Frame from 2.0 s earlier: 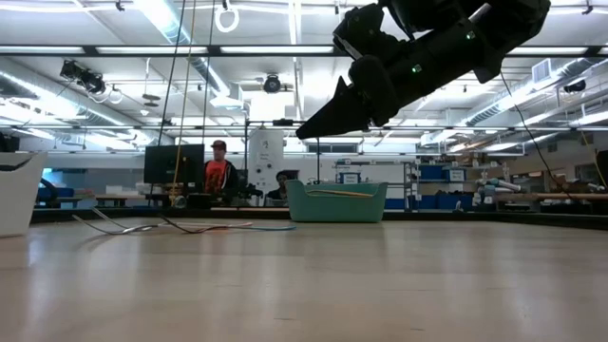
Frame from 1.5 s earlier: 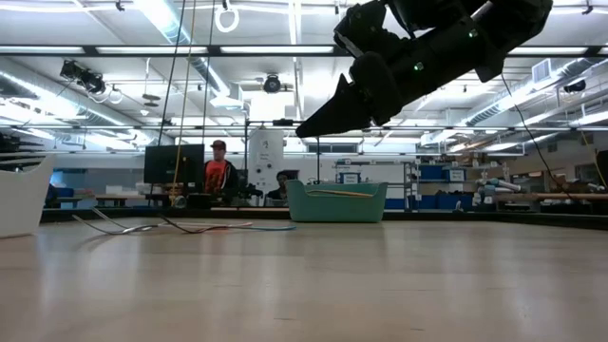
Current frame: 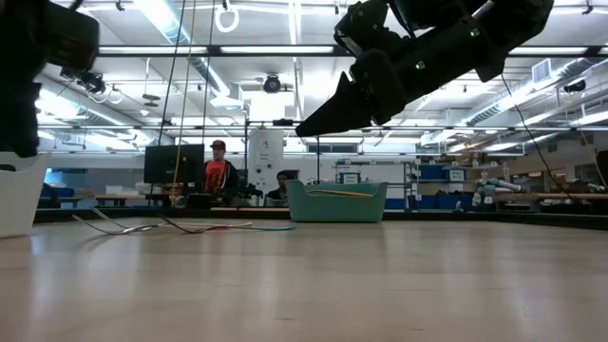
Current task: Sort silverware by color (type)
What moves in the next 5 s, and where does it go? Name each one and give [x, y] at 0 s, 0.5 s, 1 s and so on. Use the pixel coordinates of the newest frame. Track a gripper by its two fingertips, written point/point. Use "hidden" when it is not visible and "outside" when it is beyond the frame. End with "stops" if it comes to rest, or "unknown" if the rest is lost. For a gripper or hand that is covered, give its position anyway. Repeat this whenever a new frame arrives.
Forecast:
fork with red handle: [173, 224] [173, 224] [173, 224] [173, 224] [173, 224] [173, 224] [173, 224] [187, 214] [248, 162] [262, 155] [277, 136]
robot's left gripper: [28, 154]/[30, 146] [90, 159]/[93, 151] [138, 167]/[141, 161] [189, 180]/[191, 177] [179, 199]/[181, 199] [175, 219]/[175, 220] [168, 231]/[169, 231] [183, 218]/[183, 218] [261, 158]/[262, 158] [275, 147]/[276, 146] [288, 129]/[288, 128]
robot's right gripper: [297, 132]/[298, 132] [297, 131]/[298, 131] [302, 124]/[302, 126] [327, 142]/[326, 144] [337, 139]/[336, 142] [336, 137]/[335, 139] [335, 136]/[334, 139] [326, 138]/[327, 140] [308, 128]/[315, 129] [311, 122]/[311, 109] [314, 120]/[306, 102]

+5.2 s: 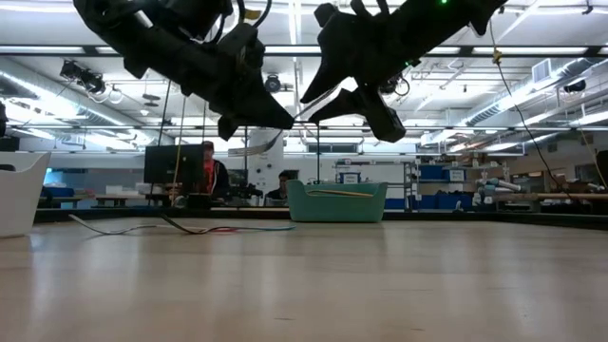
fork with red handle: [283, 128] [290, 117] [293, 112] [299, 110] [314, 120] [344, 138] [412, 135] [511, 121] [561, 112] hidden hidden
robot's left gripper: [291, 123]/[292, 123] [298, 111]/[299, 110] [300, 108]/[300, 107] [299, 110]/[303, 95] [287, 115]/[288, 106] [299, 37]/[302, 30] [302, 8]/[299, 2] [302, 19]/[302, 16] stops
robot's right gripper: [311, 119]/[304, 103] [300, 111]/[298, 106] [301, 109]/[301, 108] [302, 108]/[302, 108] [318, 118]/[318, 117] [343, 137]/[343, 137] [389, 128]/[389, 128] [517, 135]/[517, 135] outside outside outside

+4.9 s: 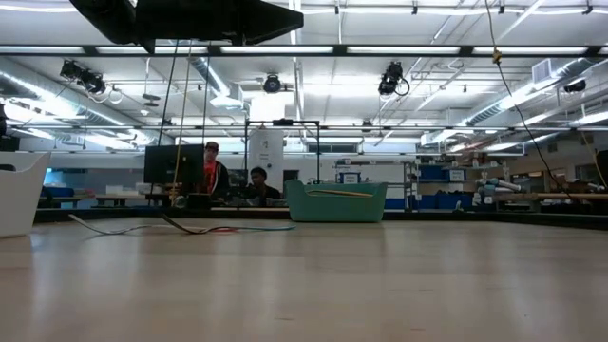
robot's left gripper: [302, 20]/[302, 16] [302, 20]/[302, 16] [302, 21]/[302, 17] [302, 21]/[302, 17] [302, 22]/[301, 18] [302, 33]/[299, 27] [288, 85]/[283, 77] [251, 132]/[243, 121] [200, 158]/[187, 143] [209, 159]/[197, 151] [230, 121]/[221, 118]
robot's right gripper: outside outside outside outside outside outside outside [548, 107]/[542, 115] [376, 66]/[375, 70] [330, 51]/[331, 56] [308, 88]/[309, 93]

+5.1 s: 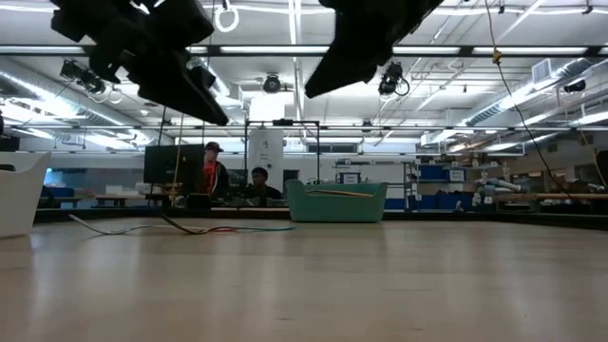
fork with blue handle: [226, 228] [226, 228] [226, 228] [226, 228] [226, 228] [230, 228] [235, 228] [238, 228] stops
robot's left gripper: [226, 122]/[218, 121] [212, 98]/[205, 96] [196, 95]/[189, 92] [181, 117]/[175, 114] [181, 121]/[176, 116] [180, 121]/[177, 115] [180, 122]/[177, 115] [179, 134]/[176, 125] [202, 170]/[197, 161] [223, 206]/[222, 203] [239, 234]/[239, 235]
robot's right gripper: [306, 90]/[308, 95] [286, 123]/[288, 127] [239, 144]/[241, 145] [222, 189]/[224, 187] [225, 207]/[226, 204] [249, 233]/[249, 230] [263, 243]/[263, 243] [257, 230]/[257, 230] [257, 227]/[257, 227] [251, 217]/[251, 216] [266, 213]/[265, 213]

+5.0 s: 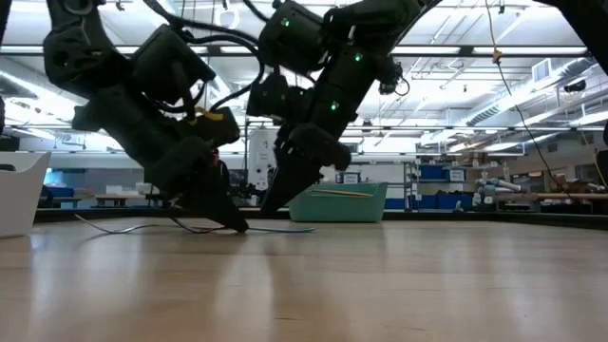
fork with blue handle: [241, 228] [238, 228] [216, 220] [200, 189] [149, 139] [87, 112] [41, 111] [19, 116] hidden hidden hidden
robot's left gripper: [240, 235]/[240, 235] [231, 244]/[231, 244] [208, 225]/[208, 225] [208, 189]/[208, 189] [160, 146]/[160, 146] [86, 116]/[86, 115] [17, 97]/[17, 96] outside outside outside outside
robot's right gripper: [266, 210]/[266, 210] [282, 194]/[282, 194] [293, 195]/[293, 195] [301, 220]/[301, 220] [297, 202]/[297, 202] [300, 178]/[301, 177] [280, 179]/[280, 179] [272, 182]/[273, 182] [262, 182]/[262, 182] [255, 177]/[255, 177] [255, 178]/[255, 177]

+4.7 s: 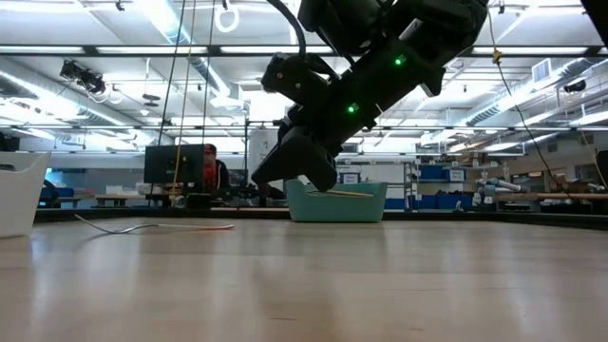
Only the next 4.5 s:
robot's left gripper: outside outside outside outside outside [20, 114]/[19, 117] [73, 119]/[70, 123] [127, 123]/[122, 128] [167, 140]/[161, 148] [159, 163]/[151, 170]
robot's right gripper: [255, 178]/[255, 177] [254, 178]/[254, 178] [254, 178]/[254, 178] [254, 178]/[254, 178] [254, 179]/[254, 178] [260, 193]/[260, 193] [274, 199]/[274, 199] [299, 200]/[299, 199] [332, 197]/[332, 196] [337, 199]/[337, 198]

